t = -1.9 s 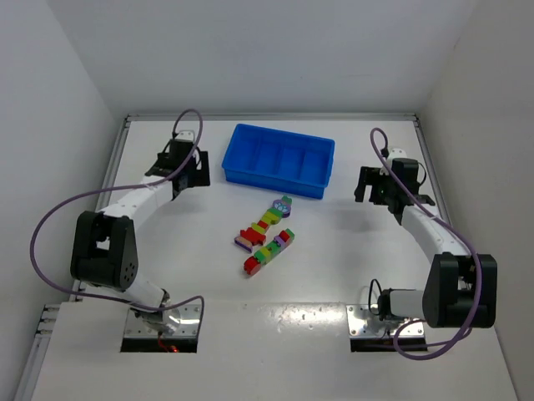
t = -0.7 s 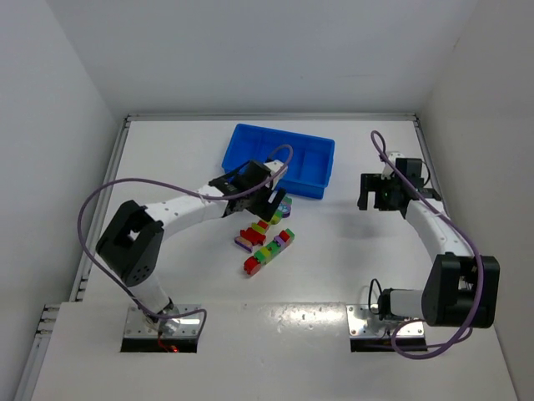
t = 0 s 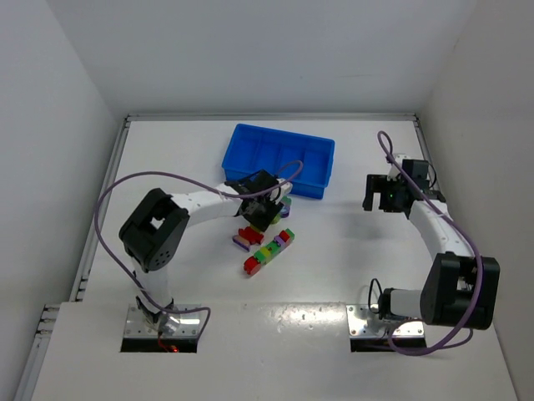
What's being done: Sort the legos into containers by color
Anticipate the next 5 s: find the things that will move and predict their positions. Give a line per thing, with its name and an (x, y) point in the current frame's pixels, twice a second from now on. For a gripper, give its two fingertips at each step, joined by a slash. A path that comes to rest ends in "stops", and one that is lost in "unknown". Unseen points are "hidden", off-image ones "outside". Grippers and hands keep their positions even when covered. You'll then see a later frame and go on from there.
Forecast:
small green brick: (286, 201) (290, 209) (306, 213) hidden hidden hidden hidden hidden hidden hidden hidden
purple flower brick: (281, 208) (284, 215) (298, 217) (301, 209) (306, 207) (308, 205) (298, 205) (293, 199) (305, 209) (304, 212) (297, 211)
wide green brick: (275, 214) (276, 220) (290, 222) (292, 213) (297, 210) (297, 209) (288, 209) (285, 205) (269, 215) (265, 217) (263, 219)
wide lime brick: (271, 217) (271, 223) (284, 225) (287, 214) (292, 211) (291, 210) (282, 211) (280, 207) (264, 217) stops
lime, red and purple brick stack: (248, 237) (242, 237) (253, 236) (256, 227) (248, 240) (244, 249) stops
robot's left gripper: (258, 221)/(267, 228) (257, 224)/(262, 231) (270, 224)/(275, 232) (272, 213)/(277, 221) (248, 217)/(253, 224) (259, 187)/(272, 198) (276, 197)/(280, 202) (280, 202)/(281, 203) (262, 215)/(265, 218) (264, 199)/(274, 209) (285, 200)/(287, 208)
robot's right gripper: (364, 204)/(393, 205) (329, 202)/(345, 208) (299, 196)/(311, 199) (296, 204)/(300, 205) (306, 207)/(310, 209) (304, 205)/(307, 205) (294, 205)/(296, 204) (289, 198)/(290, 197) (305, 208)/(307, 207) (302, 212)/(304, 210) (292, 214)/(293, 211)

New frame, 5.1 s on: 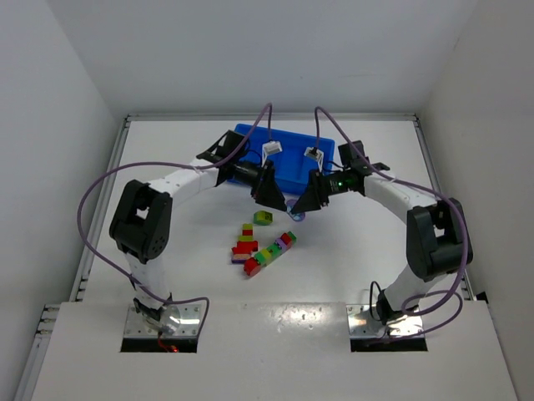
small green brick: hidden hidden hidden hidden hidden hidden (297, 204) (295, 202) (306, 179) hidden hidden
purple flower brick: (295, 211) (292, 207) (292, 209) (291, 212) (290, 212) (290, 213) (289, 212) (288, 212) (286, 215) (286, 188) (289, 152)
robot's left gripper: (285, 201)/(287, 209) (286, 203)/(287, 209) (287, 204)/(287, 209) (289, 202)/(288, 206) (289, 203)/(288, 205) (289, 203)/(288, 206) (288, 202)/(287, 205) (286, 202)/(285, 205) (284, 204)/(283, 206) (280, 192)/(282, 196) (280, 143)/(287, 147)
robot's right gripper: (291, 211)/(292, 209) (287, 207)/(287, 205) (288, 210)/(288, 207) (287, 213)/(287, 210) (286, 212)/(287, 209) (287, 207)/(288, 202) (295, 201)/(296, 199) (295, 206)/(296, 205) (302, 188)/(302, 187) (313, 164)/(317, 162) (319, 156)/(326, 154)

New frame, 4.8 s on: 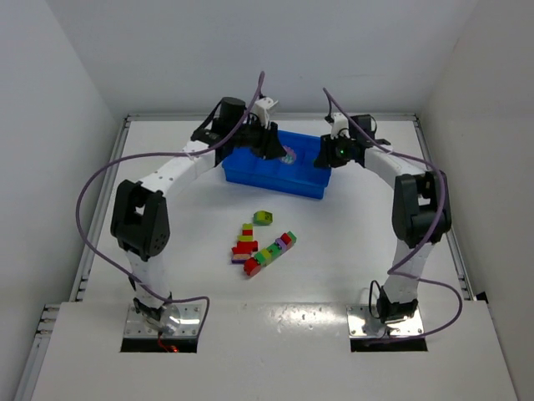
purple flower brick: (288, 155) (291, 147) (294, 147) hidden hidden (291, 157) hidden hidden hidden hidden hidden
wide green brick: (263, 220) (263, 220) (263, 220) (263, 220) (263, 220) (263, 220) (263, 220) (263, 220) (261, 218) (260, 215) (258, 196)
wide lime brick: (263, 216) (263, 216) (263, 216) (263, 216) (263, 216) (263, 216) (263, 216) (263, 216) (263, 216) (264, 213) (264, 195)
robot's left gripper: (280, 149)/(286, 153) (282, 147)/(289, 150) (291, 139)/(298, 143) (297, 147)/(304, 152) (291, 142)/(306, 152) (232, 112)/(252, 122) (191, 149)/(212, 154) (196, 152)/(216, 155) (194, 153)/(214, 155) (213, 165)/(225, 168) (247, 182)/(250, 188)
robot's right gripper: (316, 164)/(323, 162) (317, 151)/(325, 149) (312, 153)/(330, 147) (345, 134)/(367, 130) (339, 162)/(359, 157) (303, 183)/(315, 169) (266, 215)/(266, 199) (266, 223)/(265, 206) (266, 222)/(266, 210) (270, 218)/(270, 211) (266, 189)/(266, 185)

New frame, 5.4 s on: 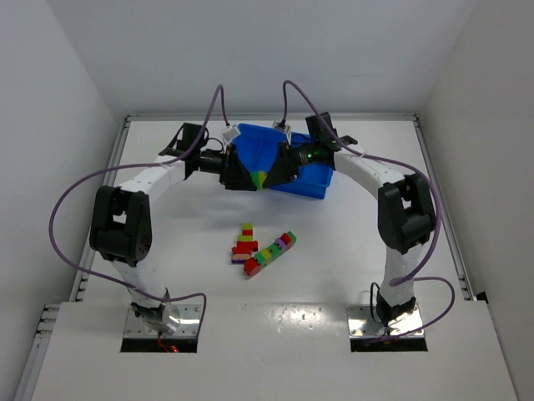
wide green brick: (256, 180) (257, 180) (272, 169) (288, 165) (304, 168) (315, 170) stops
wide lime brick: (263, 179) (263, 179) (303, 169) (326, 167) (333, 171) (326, 168) (285, 148) (268, 135) (266, 148) (265, 159) (264, 160)
robot's left gripper: (256, 180)/(258, 188) (259, 176)/(259, 180) (263, 175)/(264, 179) (313, 148)/(319, 153) (310, 149)/(324, 157) (285, 88)/(310, 95) (173, 103)/(199, 98) (172, 113)/(197, 108) (184, 123)/(209, 124) (224, 162)/(247, 176) (235, 201)/(262, 211)
robot's right gripper: (263, 185)/(263, 183) (263, 184)/(263, 182) (303, 167)/(305, 166) (334, 175)/(338, 173) (342, 180)/(346, 178) (320, 169)/(323, 168) (272, 147)/(276, 145) (262, 132)/(269, 130) (263, 141)/(277, 137) (285, 135)/(302, 127) (315, 174)/(330, 168)

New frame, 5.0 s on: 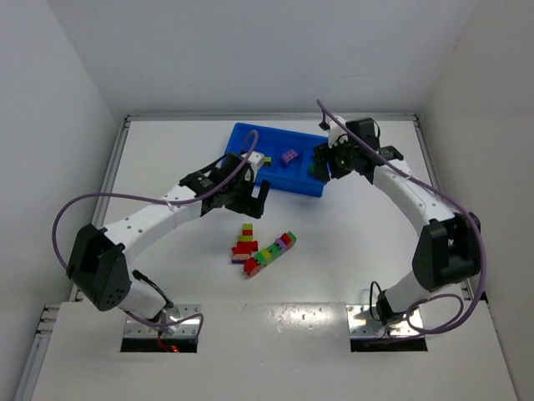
small lime brick: (248, 226) hidden hidden hidden hidden hidden hidden hidden (249, 187) (251, 181) (252, 175)
small red brick: (248, 232) (248, 232) (246, 225) (241, 206) (236, 187) (232, 172) (231, 170) (225, 172) (235, 188) (247, 188) (248, 183)
lime, red and purple brick stack: (244, 249) (244, 249) (243, 242) (241, 223) (239, 204) (238, 191) (240, 195) (250, 203) (261, 217) (245, 208) (234, 200)
robot's left gripper: (235, 202)/(262, 211) (228, 227)/(254, 229) (239, 232)/(259, 232) (251, 223)/(260, 223) (236, 169)/(244, 165) (229, 171)/(237, 165) (231, 168)/(238, 162) (217, 170)/(224, 164) (239, 189)/(244, 185) (248, 183)/(250, 180) (249, 178)/(251, 174)
robot's right gripper: (315, 175)/(330, 168) (327, 177)/(340, 172) (333, 179)/(347, 174) (333, 183)/(346, 179) (297, 182)/(309, 178) (242, 185)/(255, 179) (236, 186)/(241, 184) (248, 206)/(252, 201) (268, 225)/(272, 215) (253, 206)/(258, 197) (250, 189)/(254, 186)

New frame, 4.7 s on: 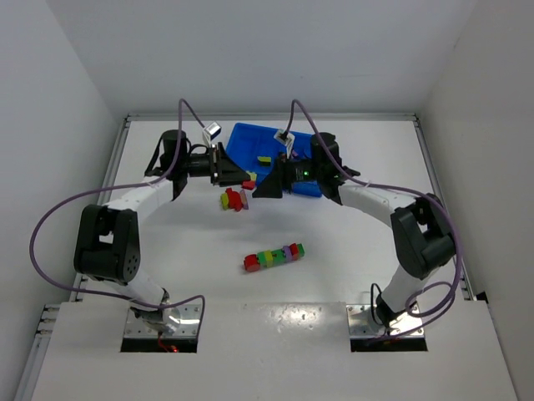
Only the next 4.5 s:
small lime brick: (252, 176) (252, 174) (252, 169) (256, 146) (270, 141) (271, 158) (266, 166) hidden (264, 168) (264, 168)
small red brick: (249, 185) (248, 181) (248, 178) (232, 213) (184, 231) hidden (168, 231) stops
robot's left gripper: (249, 180)/(250, 177) (250, 178)/(251, 175) (251, 175)/(252, 172) (257, 154)/(258, 151) (266, 133)/(271, 131) (263, 154)/(271, 154) (251, 146)/(273, 143) (109, 118)/(135, 107) (111, 177)/(131, 161) (113, 178)/(131, 163)
robot's right gripper: (252, 194)/(256, 188) (248, 187)/(251, 184) (246, 181)/(248, 179) (255, 189)/(256, 185) (272, 201)/(272, 200) (281, 195)/(289, 188) (275, 182)/(285, 170) (207, 224)/(206, 199) (172, 235)/(173, 211) (166, 237)/(166, 213)

